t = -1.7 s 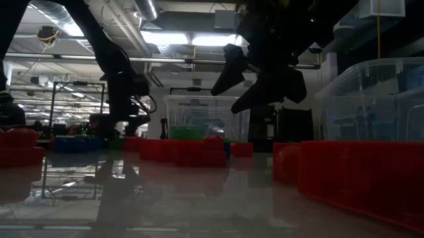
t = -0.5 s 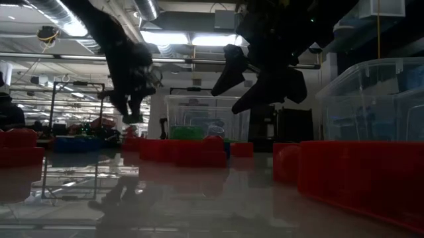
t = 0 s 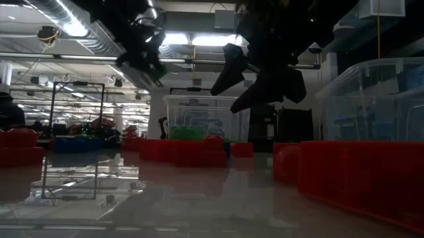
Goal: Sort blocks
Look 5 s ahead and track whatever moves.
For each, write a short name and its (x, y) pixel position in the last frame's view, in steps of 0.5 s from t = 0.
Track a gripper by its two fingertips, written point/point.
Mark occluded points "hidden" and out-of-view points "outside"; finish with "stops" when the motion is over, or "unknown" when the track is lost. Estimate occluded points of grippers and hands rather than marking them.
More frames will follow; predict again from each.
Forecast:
green block: (156, 73) (175, 102) (188, 125) (191, 132) stops
green block: (95, 143) (95, 143) (95, 143) (95, 143) (95, 143) (95, 143) (96, 143) (98, 143) (98, 143) (98, 140) (123, 110)
robot's left gripper: (156, 74)/(163, 72) (182, 73)/(188, 71) (166, 78)/(176, 76) (108, 103)/(121, 108) (89, 128)/(101, 136) (86, 134)/(97, 143) (92, 135)/(101, 142) (96, 125)/(106, 131) (94, 139)/(105, 144) (97, 142)/(101, 145) (122, 112)/(126, 114)

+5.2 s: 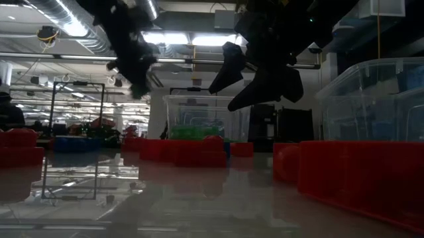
green block: (139, 91) (182, 69) (187, 128) (186, 133) stops
small red block: (242, 149) (242, 149) (242, 149) (242, 149) (242, 149) (242, 149) (241, 149) (251, 116) (294, 86) (346, 69) hidden
robot's left gripper: (141, 88)/(146, 89) (184, 67)/(188, 65) (190, 70)/(198, 65) (163, 52)/(167, 43) (148, 60)/(150, 47) (149, 60)/(151, 49) stops
robot's right gripper: (228, 107)/(210, 92) (226, 105)/(209, 90) (226, 105)/(209, 90) (225, 108)/(211, 91) (228, 111)/(217, 95) (242, 142)/(234, 133) (244, 155)/(238, 147) (244, 135)/(240, 130) (306, 66)/(301, 65) (360, 80)/(355, 78) (370, 93)/(359, 88)

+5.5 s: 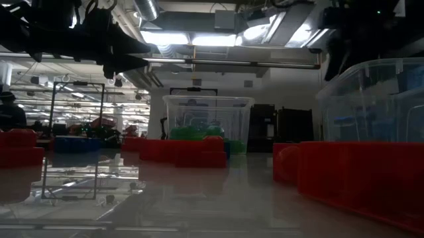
red studded block: (211, 152) (211, 152) (211, 152) (211, 152) (211, 152) (220, 152) (240, 153) (250, 153) stops
robot's right gripper: (337, 82)/(325, 81) (297, 55)/(290, 56) (246, 71)/(239, 68) (217, 93)/(209, 90) (206, 115)/(192, 112) (205, 138)/(194, 128) (227, 148)/(209, 136) (264, 125)/(238, 116) (268, 142)/(234, 129) (262, 142)/(223, 128) (260, 167)/(225, 153)

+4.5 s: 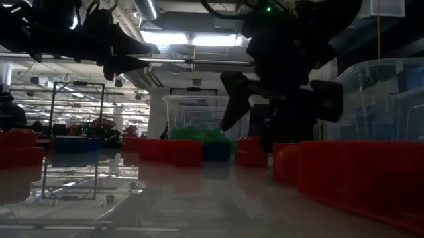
red studded block: (251, 153) (251, 153) (243, 152) (229, 150) (229, 150) (237, 151) (236, 151) (260, 109) (284, 67) (331, 73) hidden
blue block: (215, 150) (215, 150) (213, 150) (207, 150) (204, 150) (206, 136) (202, 150) stops
robot's right gripper: (262, 142)/(223, 128) (260, 167)/(225, 153) (241, 160)/(219, 145) (245, 144)/(219, 130) (244, 163)/(215, 149) (245, 164)/(225, 156) (243, 164)/(227, 157) (254, 145)/(244, 142) (281, 74)/(274, 71) (336, 74)/(331, 72) (345, 98)/(334, 92)

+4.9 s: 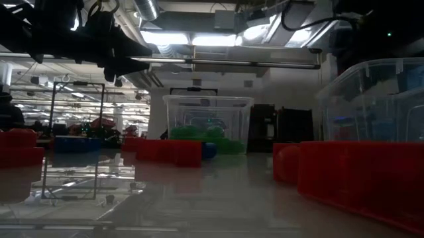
small red block: (188, 153) (188, 153) (188, 153) (188, 153) (188, 153) (197, 154) (206, 155) (208, 155) (207, 155) (205, 154) (203, 154)
robot's left gripper: (149, 66)/(152, 55) (149, 67)/(152, 55) (149, 66)/(151, 55) (153, 76)/(151, 62) (156, 107)/(154, 94) (169, 133)/(168, 123) (172, 145)/(174, 139) (171, 140)/(171, 132) stops
robot's right gripper: (346, 100)/(336, 95) (293, 59)/(283, 59) (235, 101)/(219, 95) (212, 116)/(189, 104) (196, 148)/(181, 137) (198, 153)/(182, 142) (226, 143)/(201, 137) (221, 143)/(190, 126) (223, 172)/(195, 156) (221, 147)/(198, 135) (207, 165)/(192, 158)

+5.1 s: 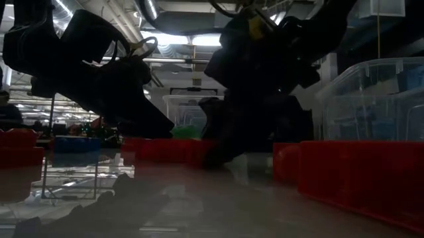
small red block: (203, 154) (228, 107) (295, 44) (343, 65) hidden hidden hidden hidden hidden hidden hidden
wide red block: (175, 151) (175, 151) (175, 151) (175, 151) (175, 151) (175, 151) (175, 151) (175, 151) (178, 147) (181, 142) (193, 123)
robot's left gripper: (171, 140)/(171, 132) (170, 140)/(172, 131) (171, 140)/(172, 131) (171, 140)/(172, 130) (171, 140)/(172, 130) (171, 140)/(172, 130) (168, 144)/(169, 138) (165, 147)/(171, 143) (164, 147)/(170, 143) (164, 147)/(170, 143) (167, 130)/(170, 122)
robot's right gripper: (203, 163)/(193, 158) (231, 114)/(222, 112) (292, 51)/(289, 49) (341, 69)/(339, 65) (345, 78)/(341, 74) (319, 62)/(313, 61) (228, 70)/(222, 68) (174, 135)/(176, 127) (174, 168)/(177, 153) (172, 166)/(173, 158) (194, 129)/(191, 123)

